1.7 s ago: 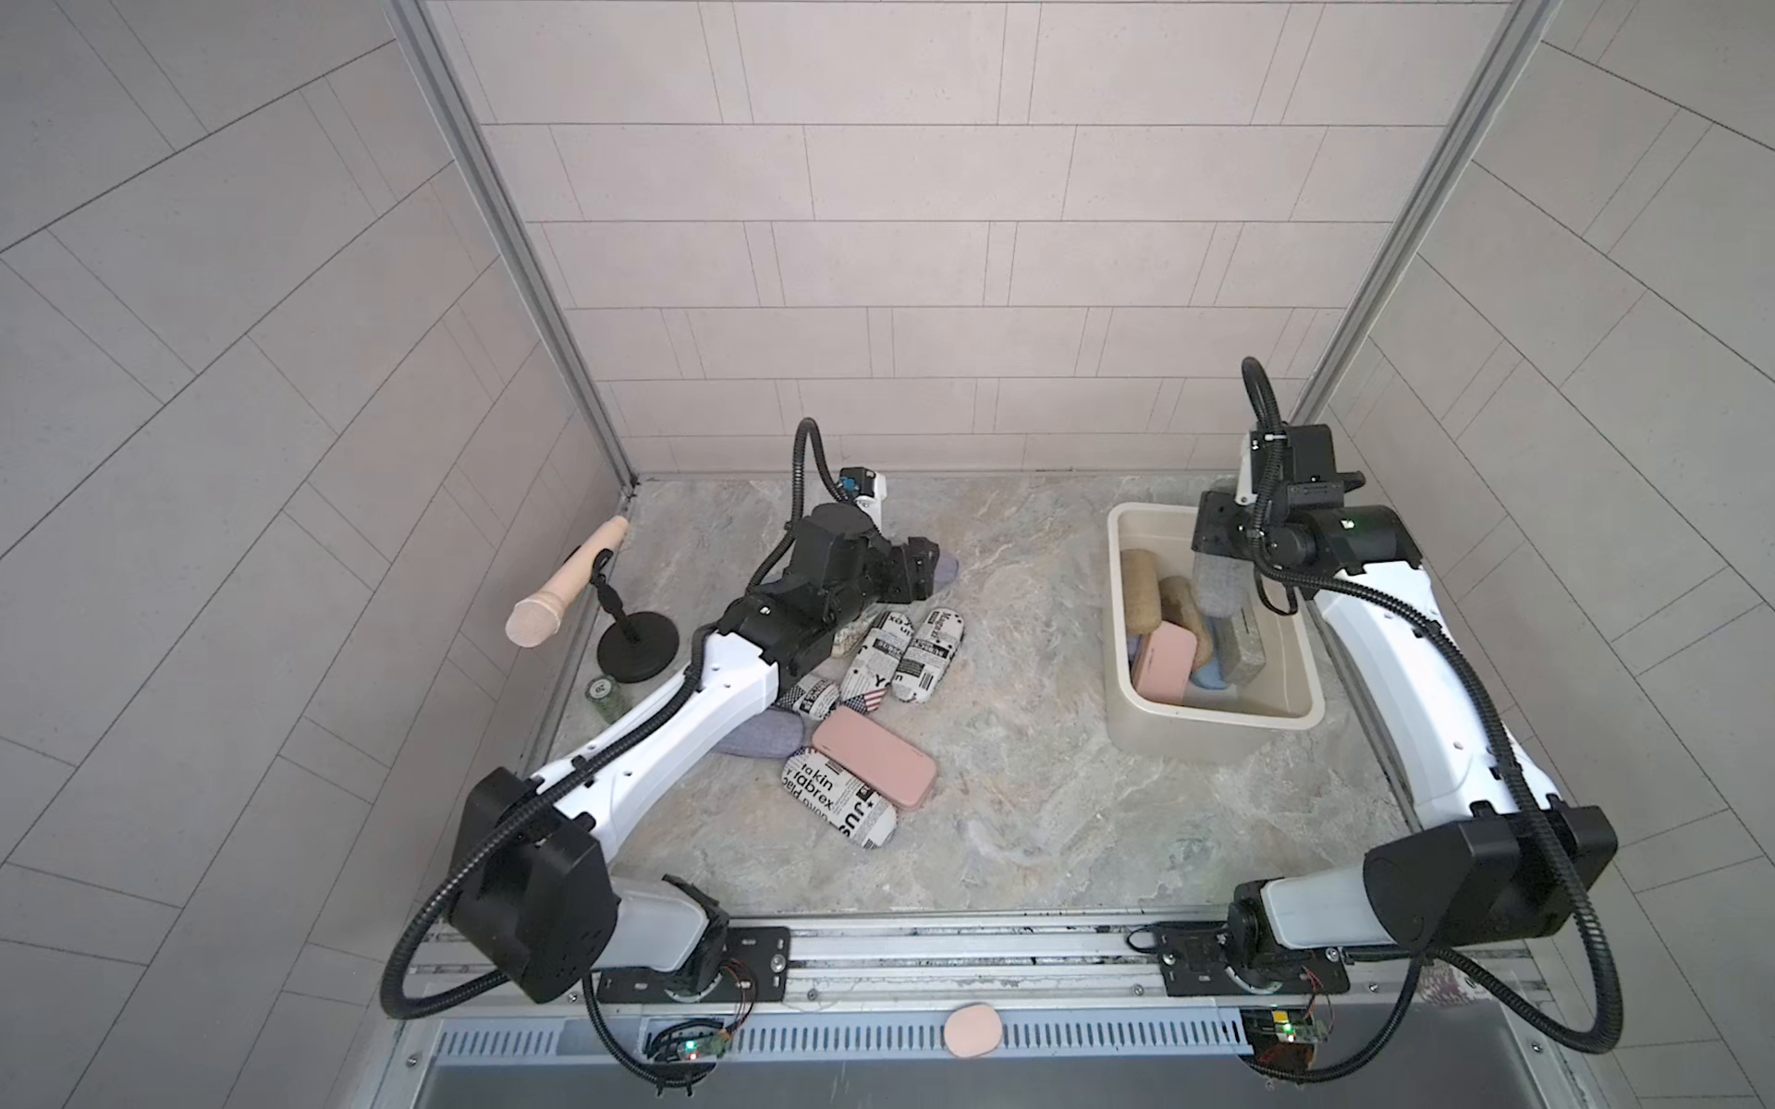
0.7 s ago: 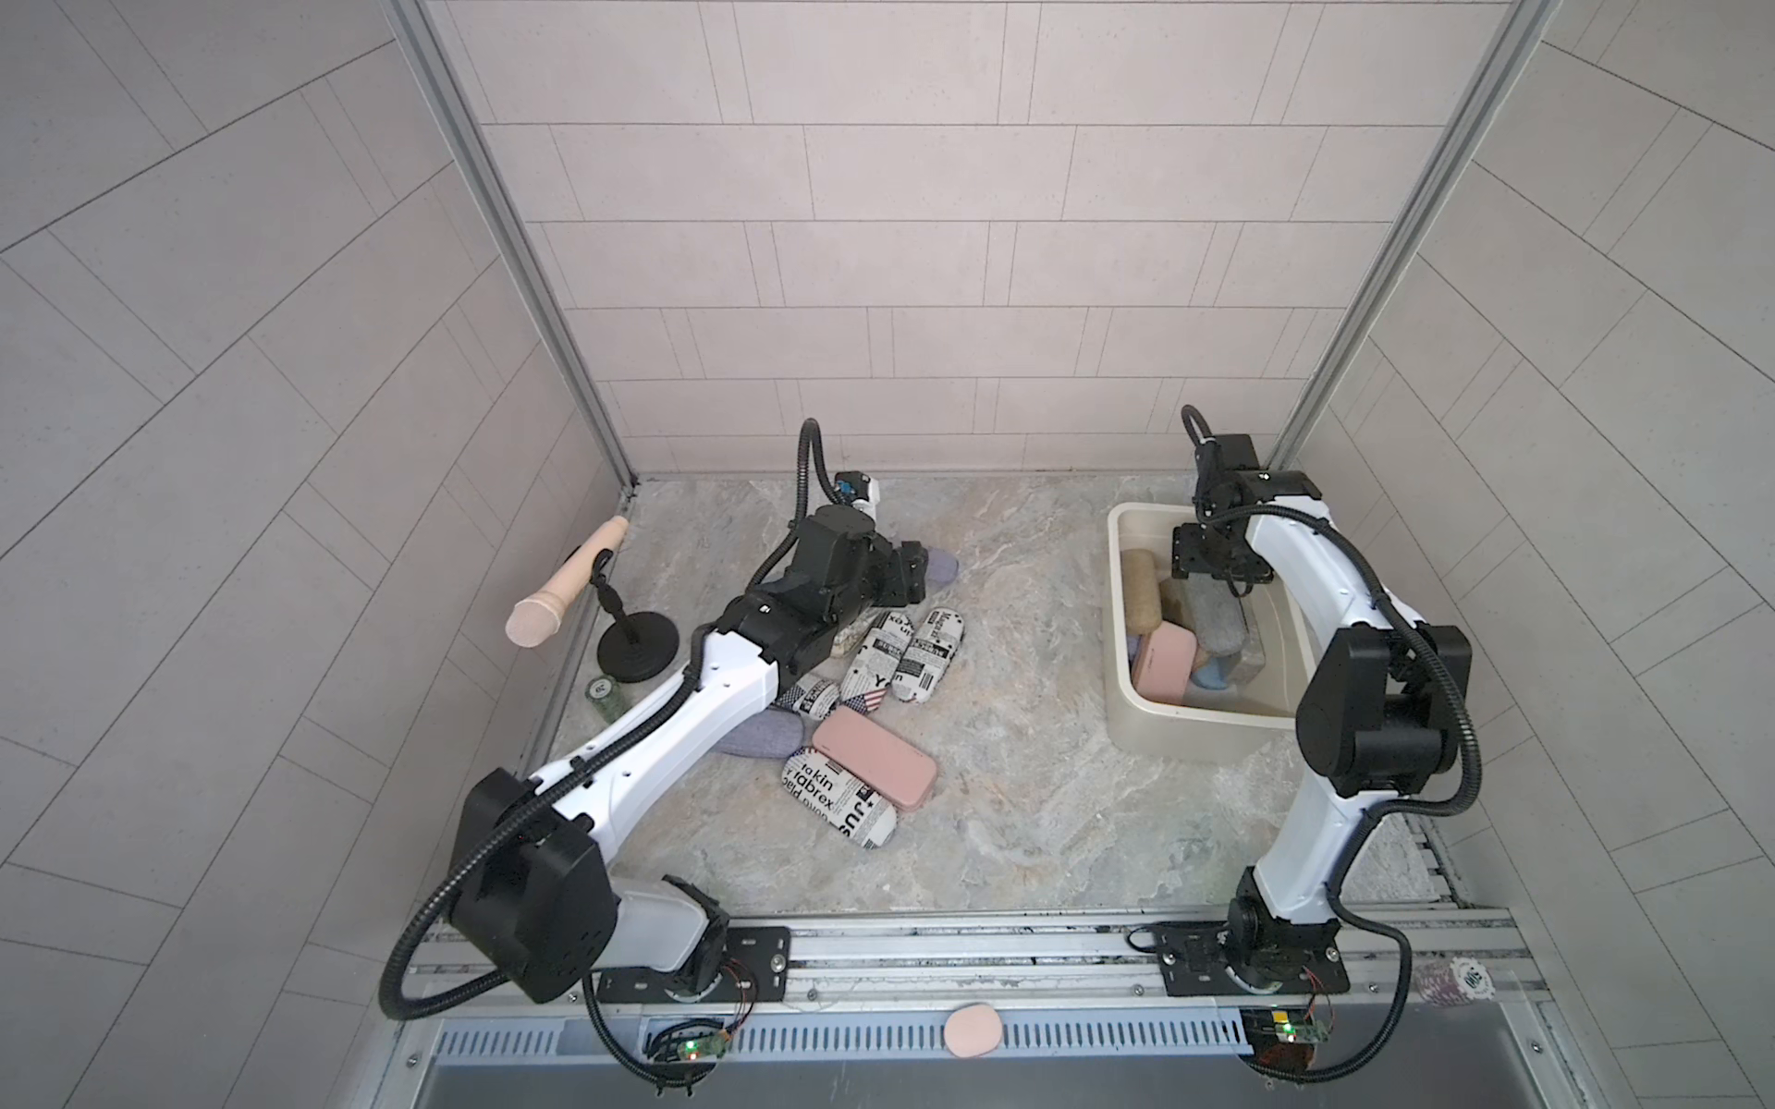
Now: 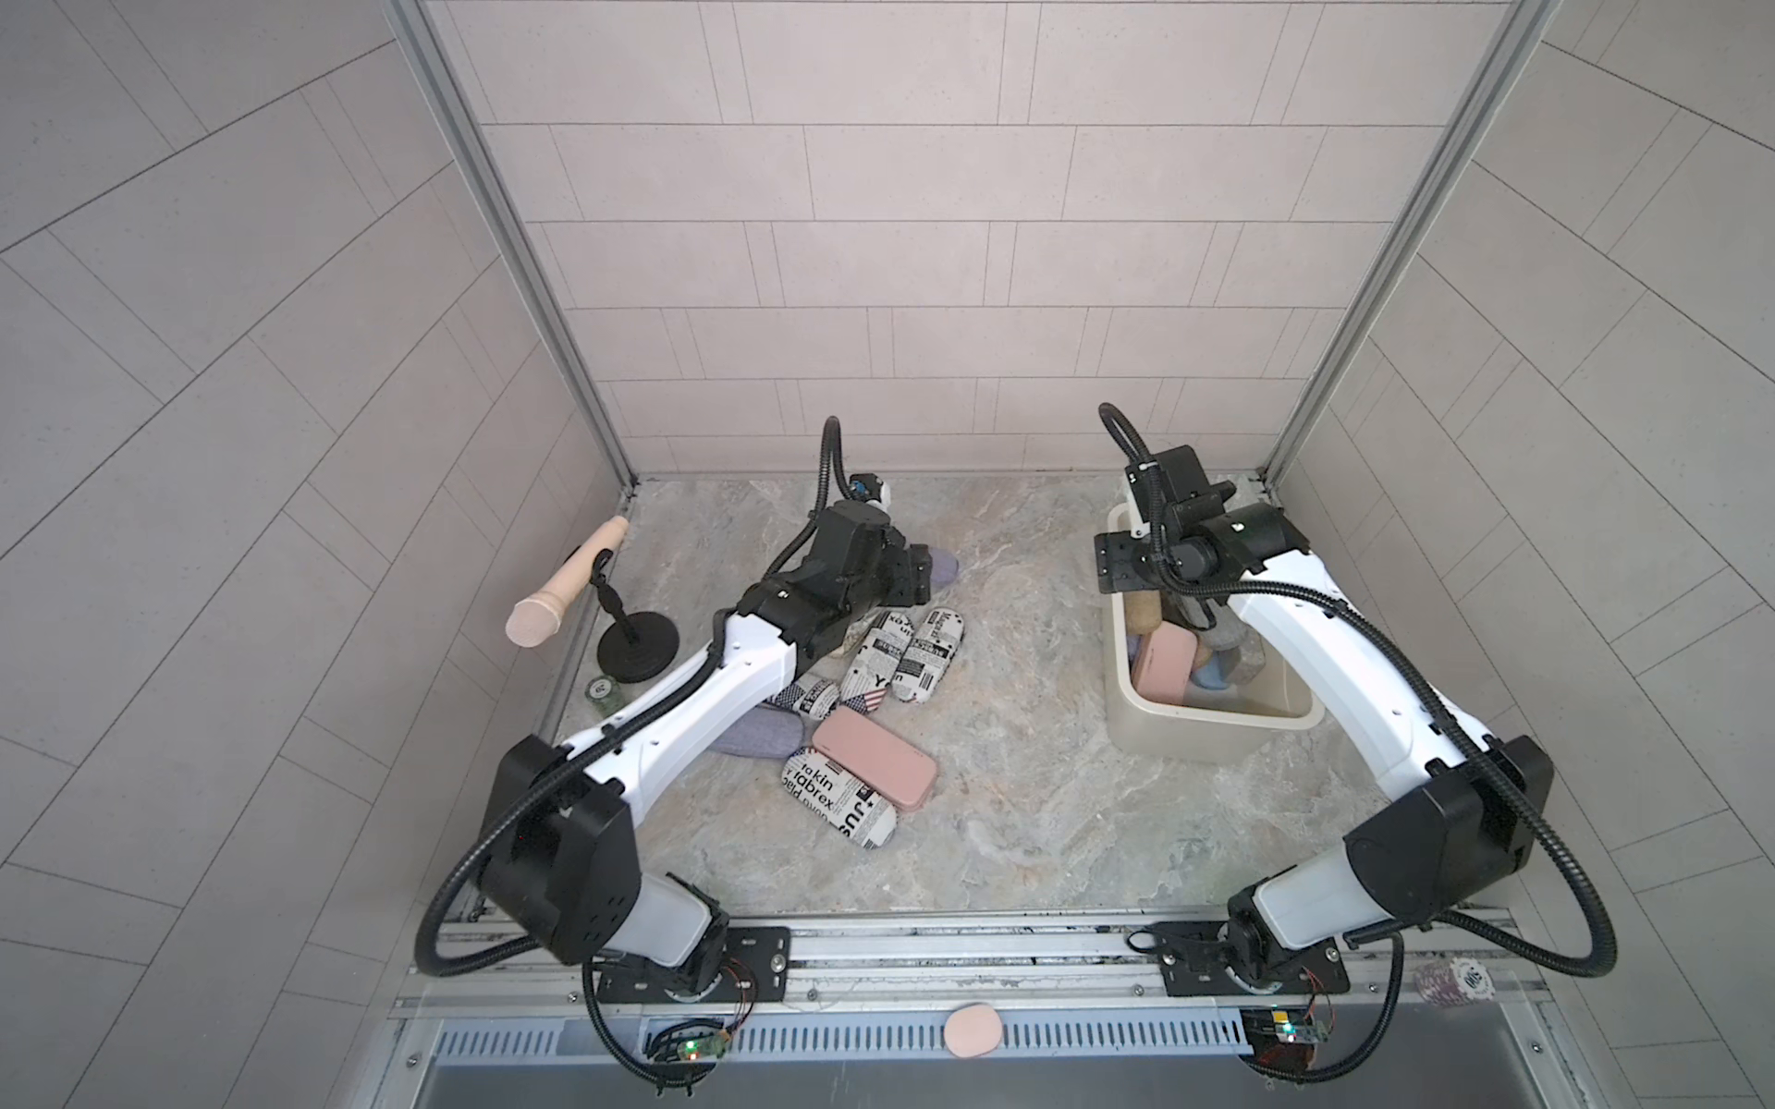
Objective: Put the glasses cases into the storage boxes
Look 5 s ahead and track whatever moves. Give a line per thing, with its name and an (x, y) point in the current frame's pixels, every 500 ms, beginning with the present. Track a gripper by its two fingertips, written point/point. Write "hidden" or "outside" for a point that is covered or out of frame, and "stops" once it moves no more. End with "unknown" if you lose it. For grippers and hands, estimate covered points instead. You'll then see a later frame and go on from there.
newspaper-print glasses case: (926, 654) (926, 654) (926, 654) (928, 656) (937, 665) (942, 669) (961, 650) (990, 615) (1004, 607) (1017, 594) (1100, 586)
left gripper: (926, 554)/(924, 591) (924, 599)/(942, 624) (921, 643)/(961, 658) (916, 659)/(959, 673) (921, 670)/(969, 686) (925, 675)/(973, 691) (945, 659)/(988, 673) (978, 630)/(1014, 640) (991, 624)/(1025, 634) (995, 619)/(1035, 627) (971, 603)/(1014, 606)
right gripper: (1101, 582)/(1104, 546) (1117, 594)/(1121, 557) (1133, 606)/(1139, 568) (1126, 607)/(1132, 568) (1126, 607)/(1132, 568) (1127, 607)/(1133, 568) (1123, 599)/(1124, 562) (1093, 586)/(1088, 552) (1039, 580)/(1034, 552) (1013, 566)/(1007, 546) (1095, 557)/(1101, 543)

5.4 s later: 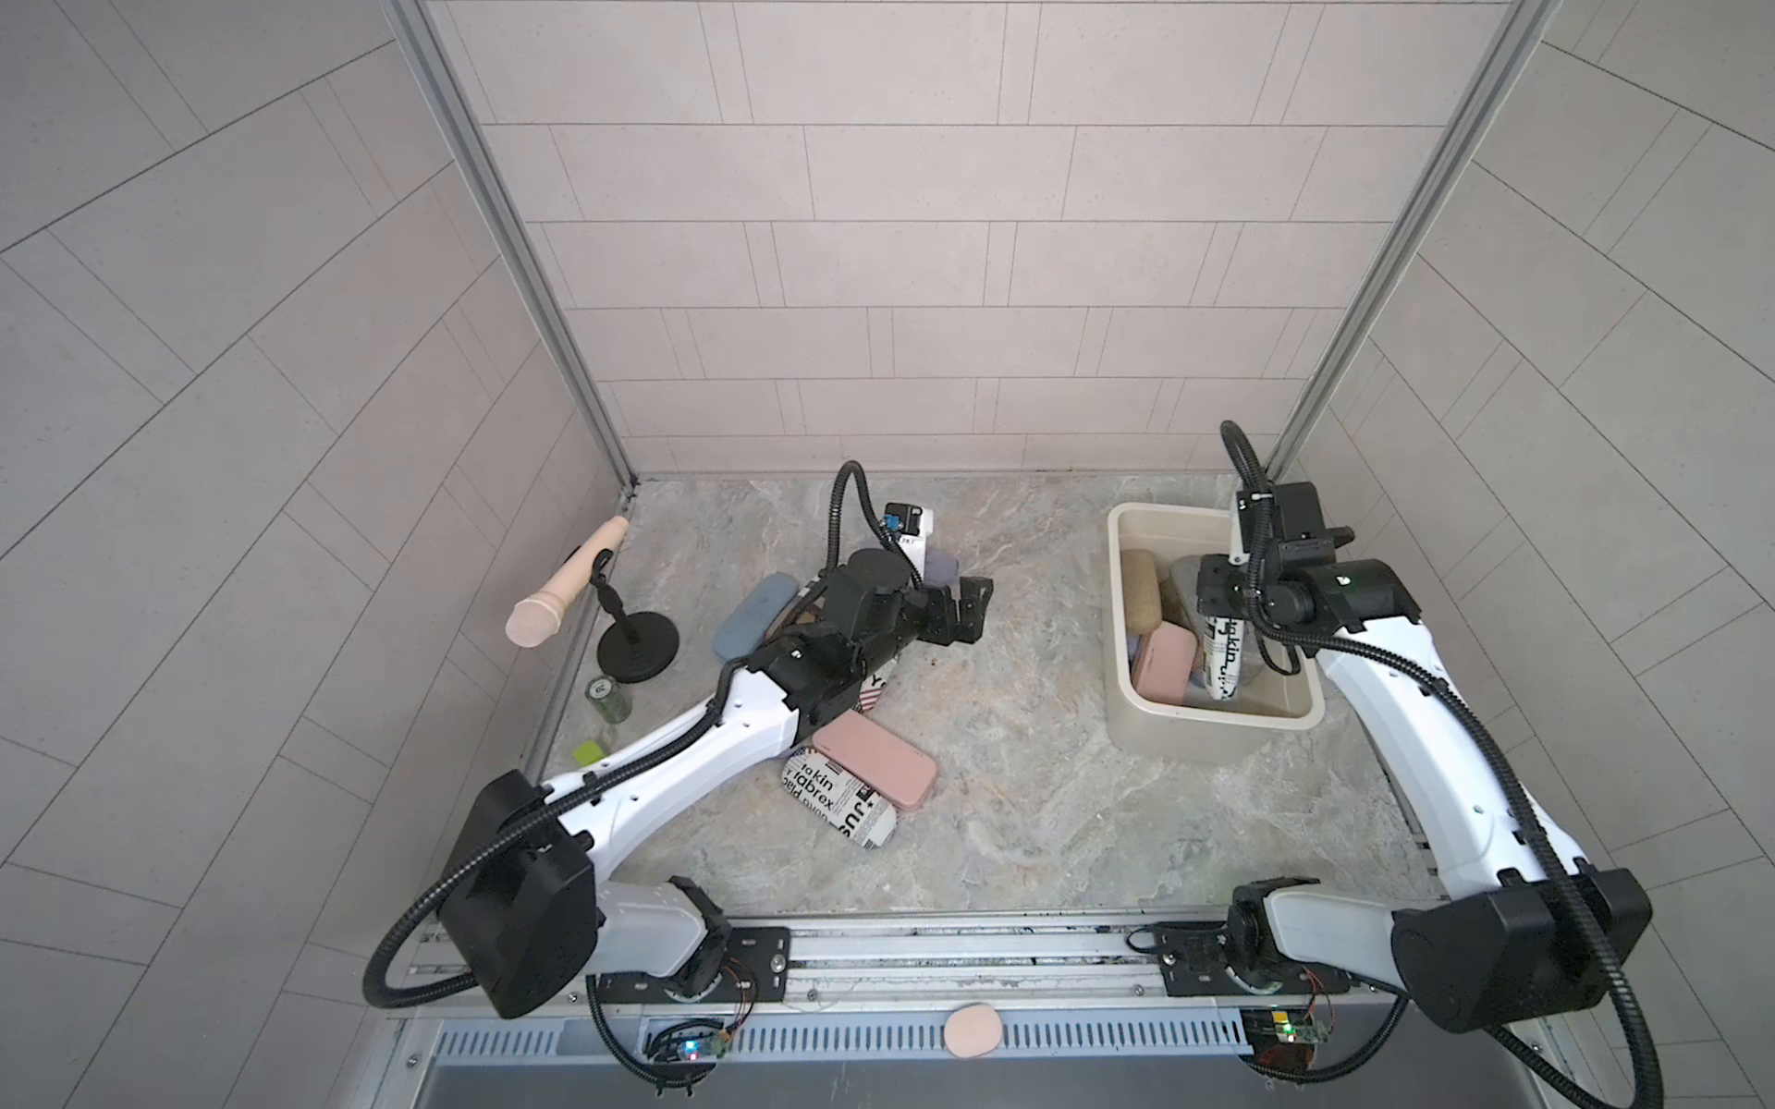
newspaper-print glasses case: (1226, 638) (1206, 655) stops
newspaper-print glasses case: (876, 660) (876, 660) (876, 660) (876, 660) (876, 660) (876, 660) (879, 661) (883, 664) (889, 667) (897, 660) (924, 603)
left gripper: (949, 591)/(990, 588) (946, 597)/(988, 594) (944, 595)/(983, 592) (916, 579)/(949, 572) (842, 585)/(870, 581) (844, 643)/(883, 652) (858, 672)/(903, 686) (863, 673)/(909, 689) (870, 680)/(917, 697) (878, 678)/(924, 695) (910, 630)/(950, 643)
right gripper: (1204, 607)/(1240, 615) (1182, 636)/(1224, 642) (1170, 641)/(1224, 649) (1161, 649)/(1205, 655) (1153, 641)/(1159, 614) (1134, 638)/(1128, 605) (1128, 639)/(1121, 607) (1133, 642)/(1126, 607) (1136, 643)/(1130, 607) (1132, 642)/(1125, 605) (1095, 629)/(1074, 589)

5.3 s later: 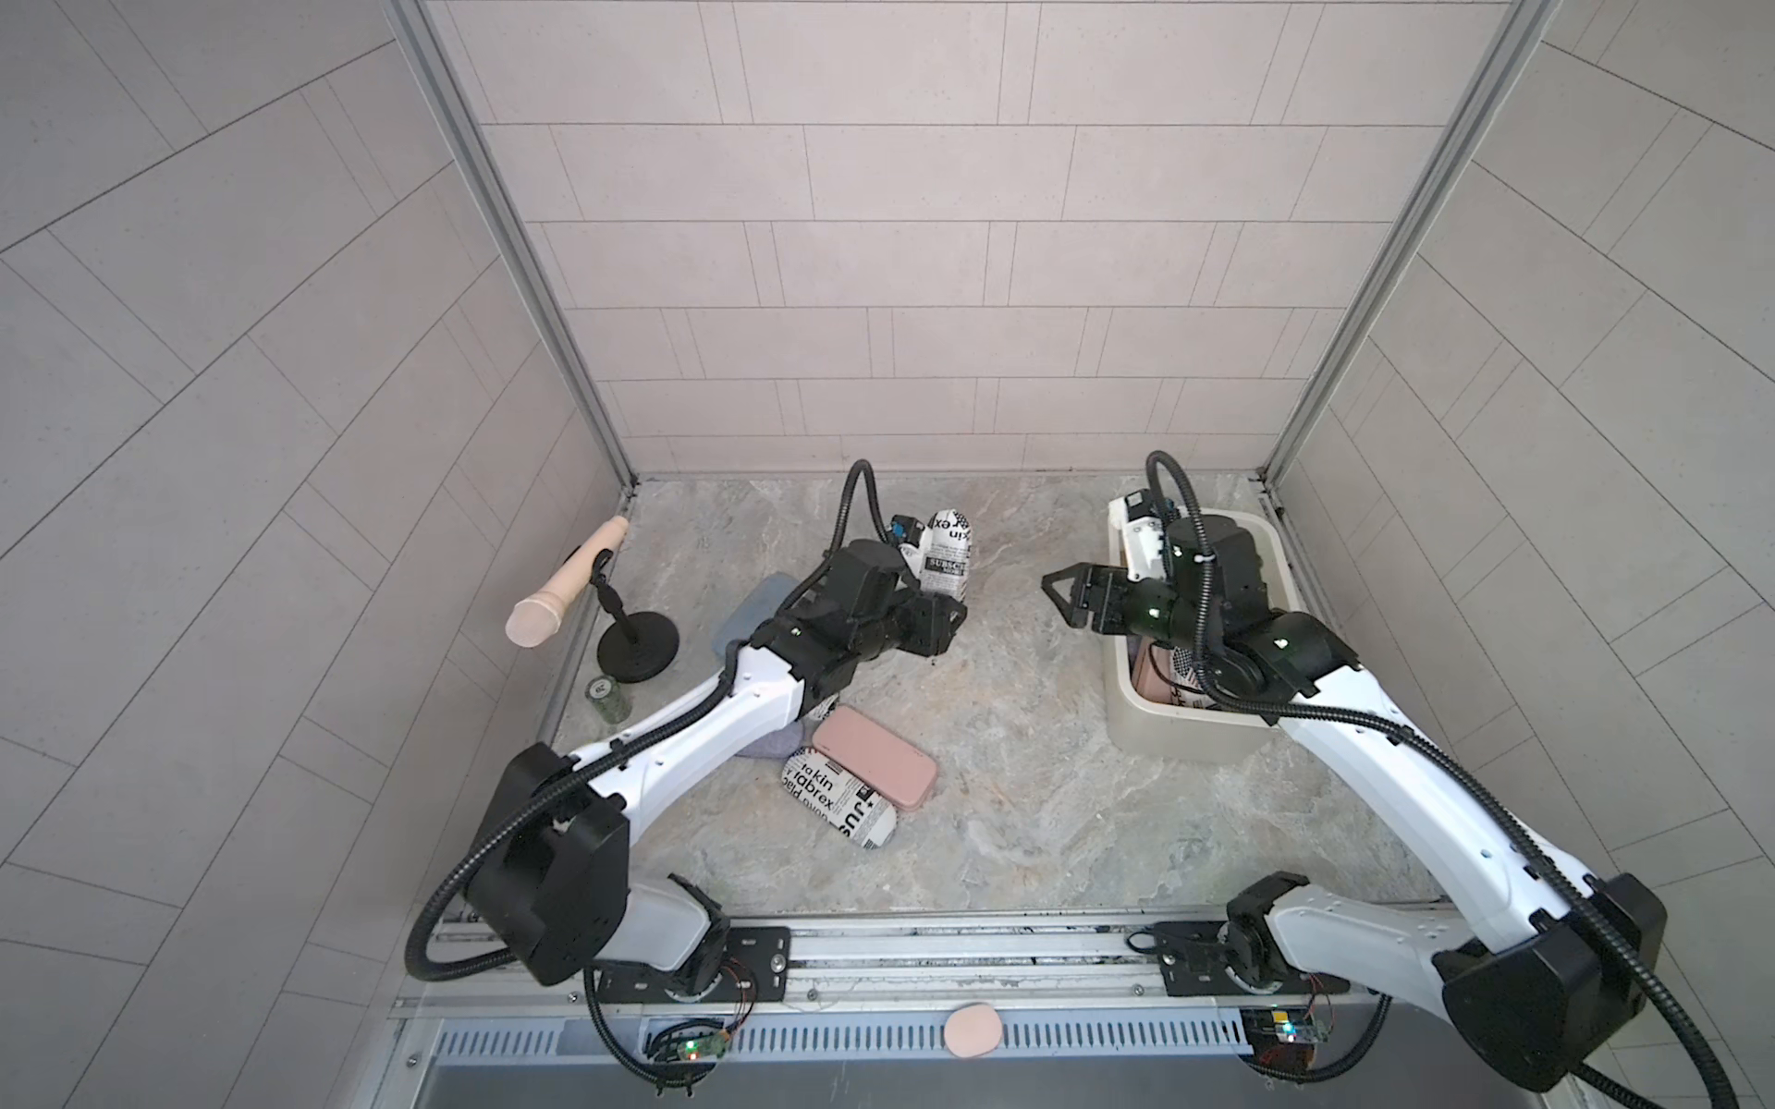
newspaper-print glasses case: (940, 568) (960, 560) (963, 559) (1001, 535) (1073, 512) (1197, 584) (1186, 595) stops
left gripper: (929, 602)/(965, 613) (946, 596)/(985, 604) (948, 596)/(989, 604) (942, 590)/(990, 593) (933, 582)/(979, 576) (904, 579)/(940, 571) (904, 579)/(940, 571) (904, 579)/(940, 571) (900, 578)/(934, 570) (884, 603)/(918, 598) (862, 668)/(904, 671)
right gripper: (1073, 621)/(1043, 579) (998, 602)/(968, 566) (975, 585)/(949, 559) (1010, 557)/(989, 530) (1078, 532)/(1065, 504) (1175, 587)/(1209, 590) (1151, 588)/(1198, 592) (1147, 590)/(1199, 596) (1157, 606)/(1188, 596) (1153, 614)/(1157, 581) (1145, 618)/(1137, 585)

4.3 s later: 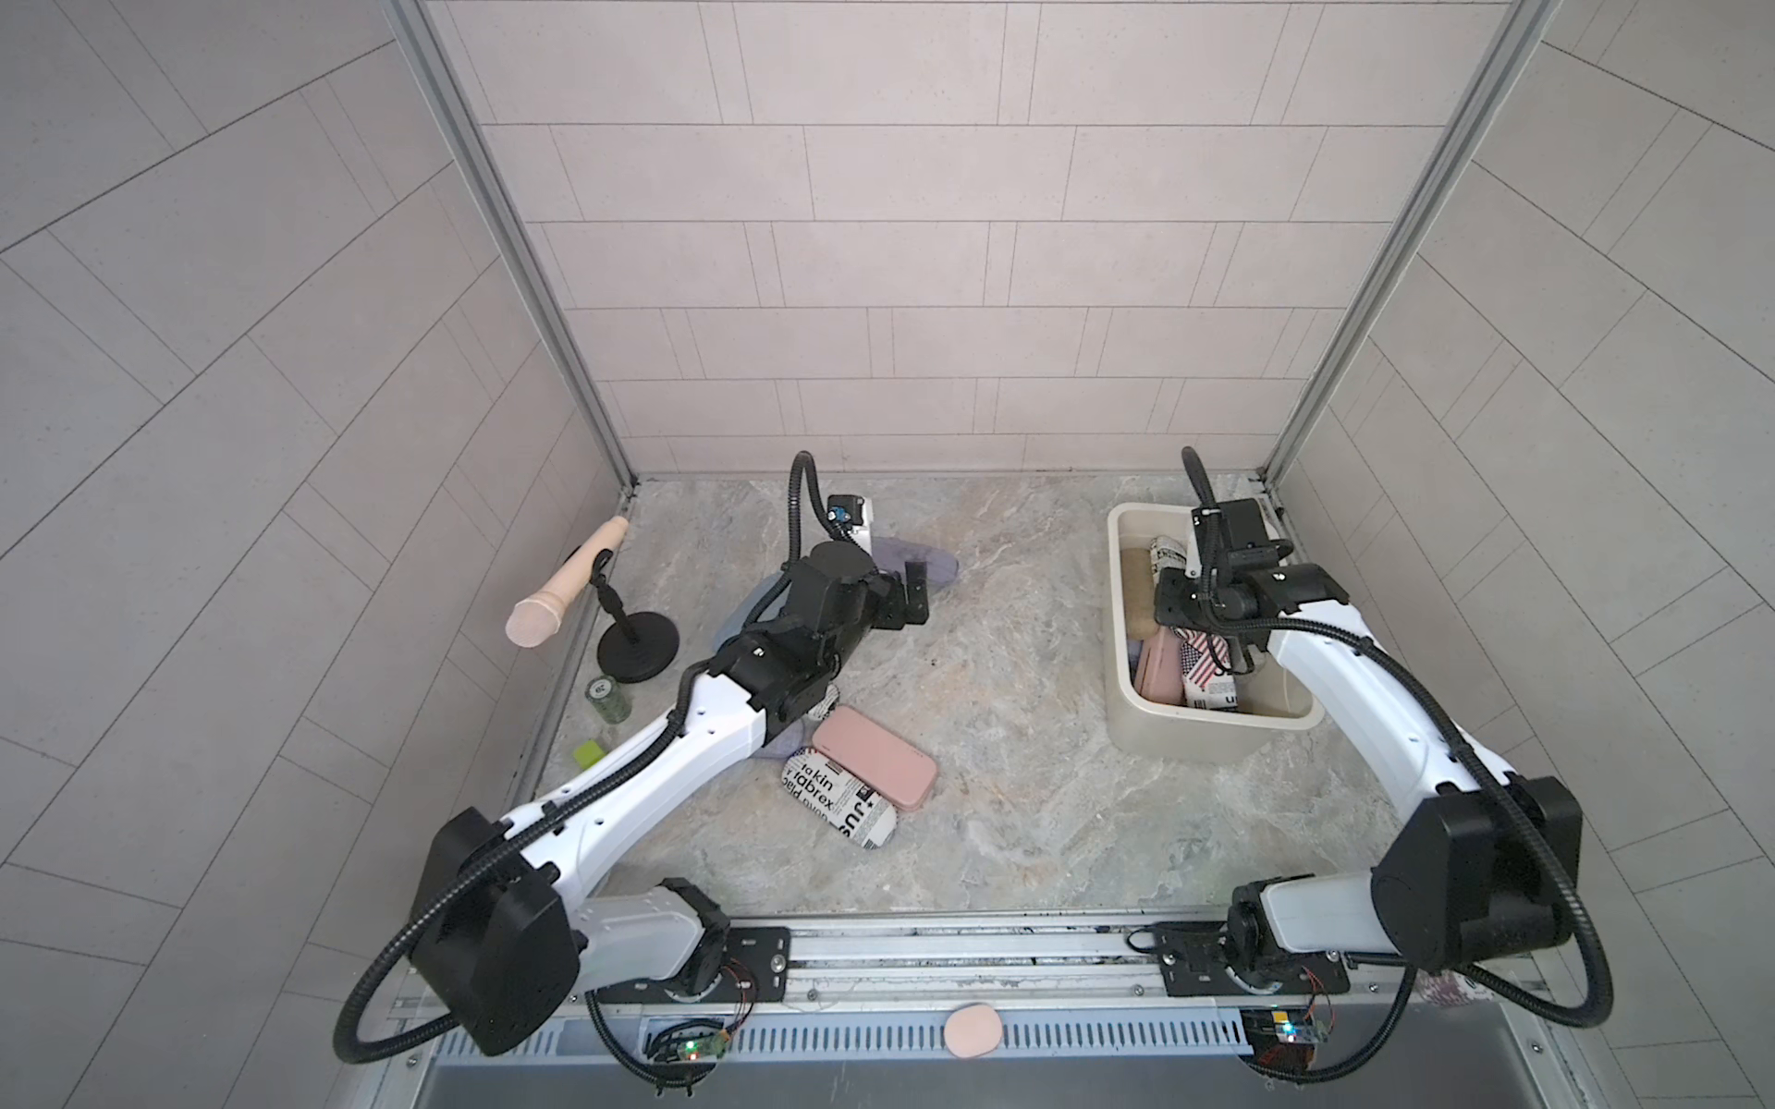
pink glasses case: (874, 754) (874, 754) (874, 754) (874, 754) (874, 754) (874, 754) (878, 756) (894, 745) (933, 721) stops
left gripper: (893, 577)/(924, 568) (871, 642)/(910, 642) (860, 714)/(908, 715) (840, 751)/(905, 740) (861, 750)/(937, 739) (855, 763)/(925, 745) (847, 774)/(910, 754) (859, 767)/(922, 750) (892, 740)/(962, 734) (902, 737)/(971, 742) (909, 737)/(978, 751)
right gripper: (1157, 613)/(1165, 579) (1149, 617)/(1145, 583) (1139, 620)/(1127, 587) (1137, 621)/(1123, 588) (1137, 621)/(1123, 588) (1136, 623)/(1120, 589) (1134, 624)/(1117, 591) (1132, 624)/(1115, 591) (1133, 623)/(1116, 590) (1138, 620)/(1123, 586) (1143, 618)/(1129, 582)

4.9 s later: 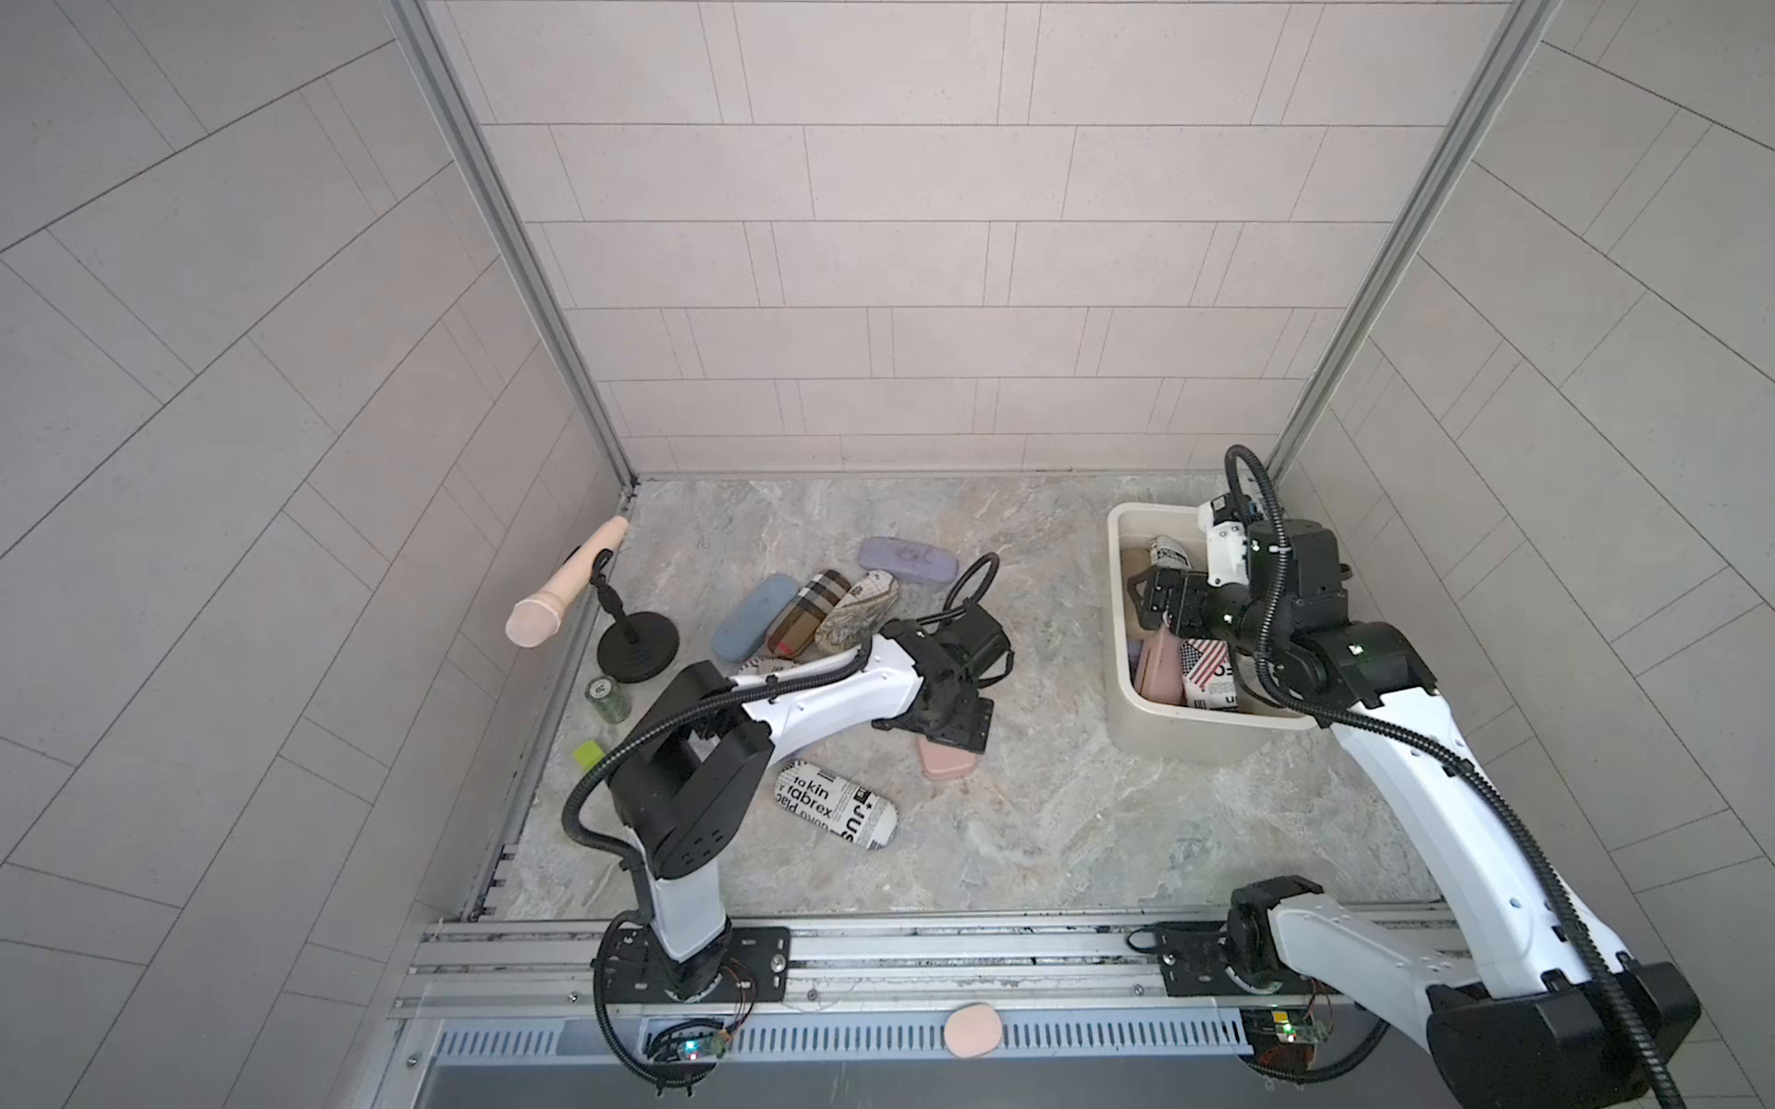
pink glasses case: (946, 718) (944, 717) (944, 715) (949, 715) hidden (998, 575) (996, 567) (1013, 556) (1101, 567) (1178, 595) (1154, 596)
left gripper: (910, 735)/(979, 749) (907, 745)/(976, 759) (906, 754)/(974, 767) (921, 740)/(983, 754) (959, 679)/(1012, 691) (977, 620)/(1024, 625) (978, 613)/(1027, 617) (969, 603)/(1019, 602) (948, 590)/(995, 583) (937, 583)/(979, 575) (937, 585)/(979, 577)
right gripper: (1143, 618)/(1129, 582) (1143, 618)/(1129, 582) (1143, 619)/(1129, 583) (1143, 620)/(1129, 584) (1133, 608)/(1114, 571) (1076, 578)/(1049, 538) (1034, 570)/(1011, 536) (1029, 557)/(1006, 526) (1118, 564)/(1096, 534) (1193, 589)/(1174, 562) (1166, 585)/(1144, 565)

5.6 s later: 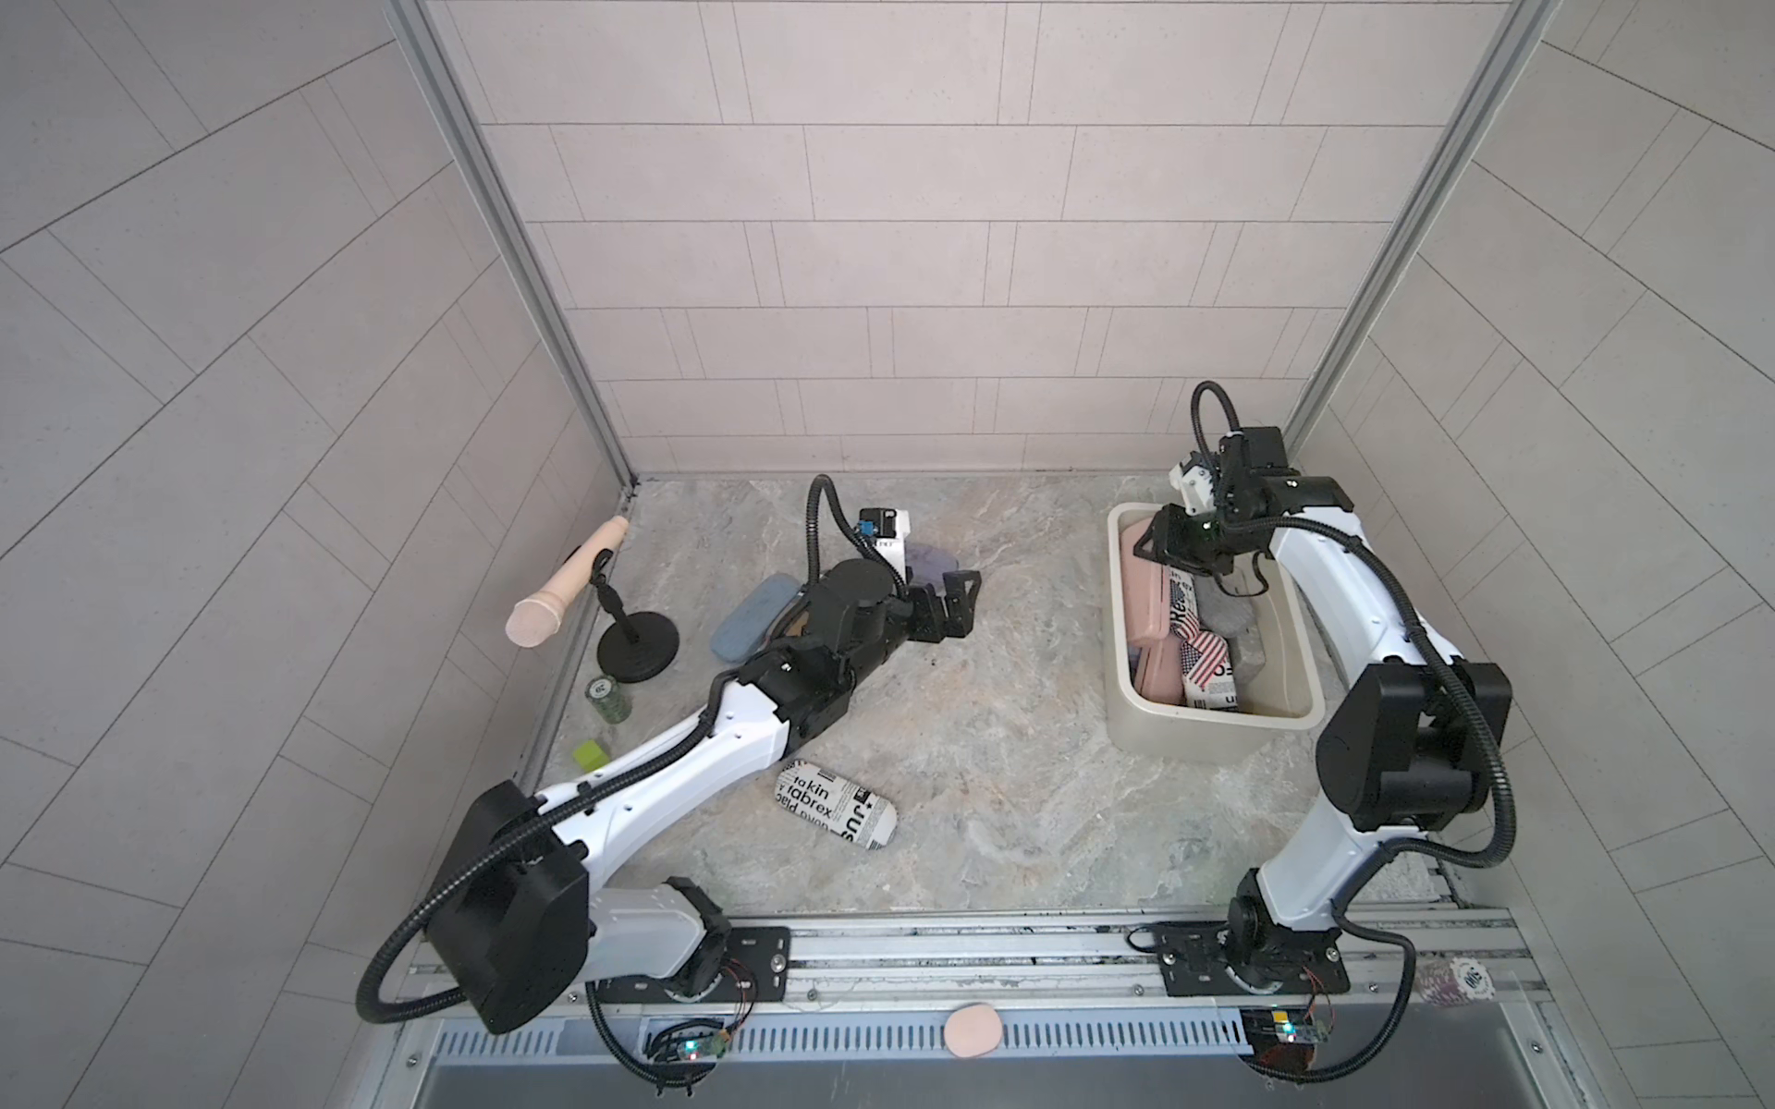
newspaper-print glasses case: (835, 804) (835, 804) (835, 804) (835, 804) (835, 804) (835, 804) (840, 804) (862, 792) (912, 716) (981, 576) (979, 574)
left gripper: (937, 585)/(979, 577) (937, 585)/(979, 577) (883, 658)/(930, 636) (828, 731)/(881, 695) (774, 804)/(832, 754) (791, 825)/(843, 772) (809, 842)/(858, 788) (834, 824)/(890, 777) (889, 740)/(938, 705) (976, 585)/(1004, 565) (973, 582)/(1001, 563)
right gripper: (1154, 566)/(1134, 546) (1181, 579)/(1184, 541) (1172, 591)/(1169, 554) (1163, 603)/(1155, 567) (1154, 615)/(1140, 579) (1155, 617)/(1142, 579) (1157, 618)/(1143, 579) (1158, 618)/(1144, 579) (1154, 622)/(1136, 581) (1113, 635)/(1082, 589) (1015, 638)/(979, 596)

